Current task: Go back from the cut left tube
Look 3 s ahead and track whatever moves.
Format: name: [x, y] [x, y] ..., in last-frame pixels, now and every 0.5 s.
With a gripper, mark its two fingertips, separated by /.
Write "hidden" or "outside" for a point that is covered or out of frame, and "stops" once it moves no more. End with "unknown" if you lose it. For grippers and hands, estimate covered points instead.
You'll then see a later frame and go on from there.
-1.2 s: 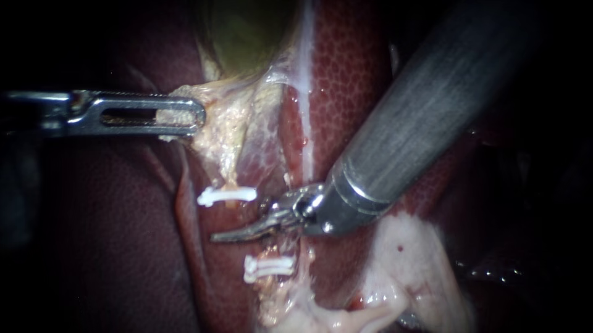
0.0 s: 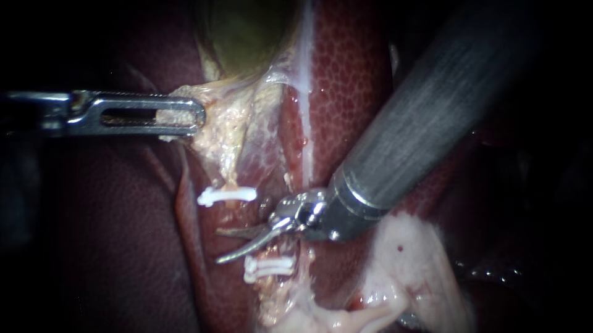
gallbladder duct with white clip: [221, 139] [221, 139] [221, 139] [230, 142] [244, 144] [259, 145] [261, 145]
left gripper: [205, 115]/[201, 120] [205, 115]/[201, 120] [205, 115]/[201, 120] [213, 119]/[210, 125] [233, 125]/[229, 131] [257, 130]/[253, 136] [260, 131]/[257, 137]
right gripper: [217, 262]/[218, 231] [270, 247]/[265, 211] [322, 232]/[312, 191] [350, 218]/[339, 174] [365, 210]/[354, 163] stops

